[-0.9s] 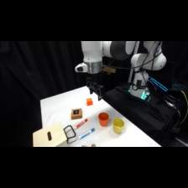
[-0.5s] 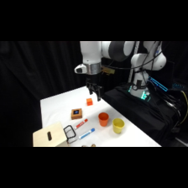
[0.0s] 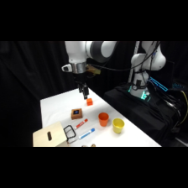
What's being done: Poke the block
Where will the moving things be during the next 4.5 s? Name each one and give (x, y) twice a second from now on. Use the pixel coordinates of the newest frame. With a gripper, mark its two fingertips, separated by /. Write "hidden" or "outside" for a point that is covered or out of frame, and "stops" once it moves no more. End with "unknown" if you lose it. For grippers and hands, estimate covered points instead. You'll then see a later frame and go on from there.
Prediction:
robot gripper: (85, 99)/(80, 93) (74, 98)/(72, 92) (73, 102)/(72, 98) (74, 106)/(73, 104) (77, 110)/(77, 109) (78, 111)/(78, 111) (79, 111)/(78, 110) (79, 107)/(77, 104) (79, 103)/(76, 98) (79, 101)/(75, 95)

